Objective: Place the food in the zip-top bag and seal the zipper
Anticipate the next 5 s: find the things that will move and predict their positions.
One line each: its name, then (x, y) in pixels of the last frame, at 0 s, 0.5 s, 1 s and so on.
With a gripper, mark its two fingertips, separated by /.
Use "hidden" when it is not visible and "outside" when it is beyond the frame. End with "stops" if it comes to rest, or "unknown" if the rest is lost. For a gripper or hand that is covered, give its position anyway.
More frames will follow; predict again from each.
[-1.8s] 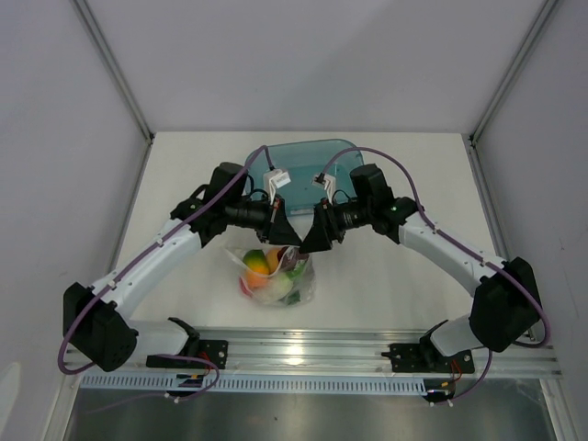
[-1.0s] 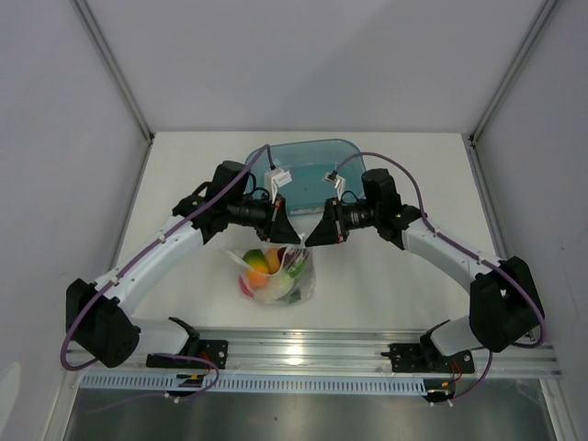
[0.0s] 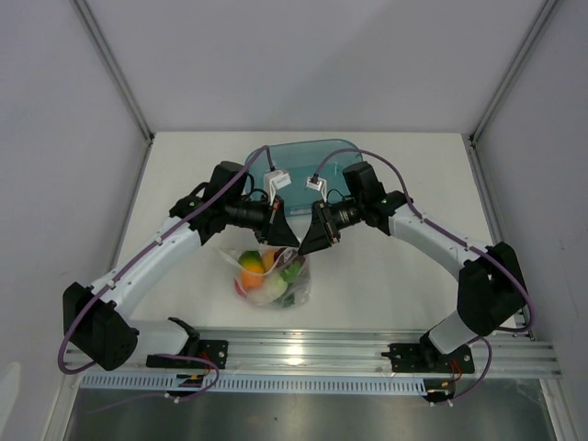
robot's left gripper: (299, 243)/(299, 243) (297, 240)/(297, 240) (295, 236)/(295, 236) (291, 234)/(296, 238) (285, 241)/(293, 249) (284, 248)/(284, 248) (285, 248)/(285, 248) (285, 236)/(292, 242) (296, 236)/(299, 238) stops
robot's right gripper: (298, 252)/(300, 250) (296, 250)/(296, 250) (298, 238)/(298, 238) (298, 238)/(298, 238) (298, 241)/(298, 241) (300, 242)/(300, 241) (297, 249)/(297, 248) (295, 249)/(295, 249) stops

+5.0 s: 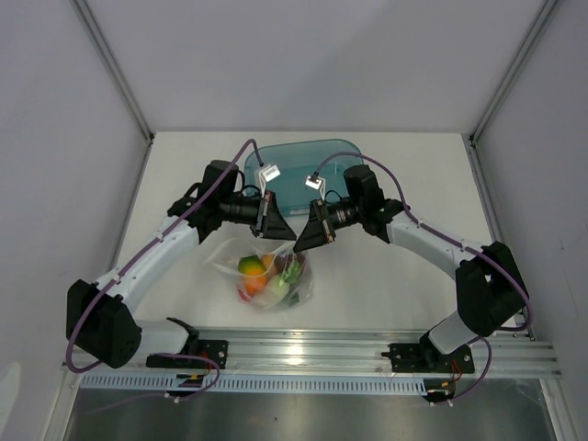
clear zip-top bag of toy food: (266, 273) (266, 274) (268, 275) (268, 277) (268, 279) (267, 279) (270, 277) (273, 273) (283, 266) (291, 262) (297, 259)
robot's left gripper: (297, 237)/(297, 237) (292, 241)/(292, 241) (286, 249)/(286, 249) (285, 253)/(285, 253) (285, 253)/(285, 253) (284, 252)/(284, 252) (279, 248)/(279, 248) (270, 247)/(270, 247) (259, 245)/(259, 245) (244, 246)/(245, 246) (231, 247)/(235, 248)
robot's right gripper: (293, 249)/(293, 249) (291, 248)/(291, 248) (293, 244)/(293, 244) (290, 244)/(291, 243) (292, 251)/(293, 250) (292, 251)/(292, 251) (302, 244)/(302, 244) (310, 242)/(310, 242) (323, 233)/(323, 233) (335, 232)/(335, 232) (343, 231)/(343, 231)

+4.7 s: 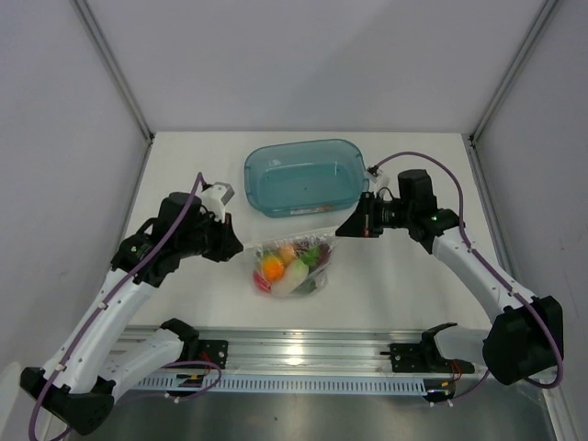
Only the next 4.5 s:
clear zip-top bag of toy food: (292, 262) (298, 259) (302, 257) (336, 249) (372, 243) (396, 240) stops
robot's left gripper: (240, 246)/(241, 246) (224, 245)/(245, 251) (222, 236)/(252, 243) (222, 235)/(253, 243) (223, 238)/(253, 245) (225, 239)/(255, 247) (228, 237)/(257, 245) (232, 242)/(260, 249) (235, 247)/(262, 253) (244, 264)/(268, 266)
robot's right gripper: (337, 232)/(337, 232) (344, 231)/(344, 231) (350, 230)/(350, 230) (401, 217)/(401, 217) (446, 239)/(446, 239) (450, 268)/(450, 268) (445, 266)/(447, 269) (442, 242)/(456, 261) (418, 216)/(445, 236) (389, 247)/(417, 263)

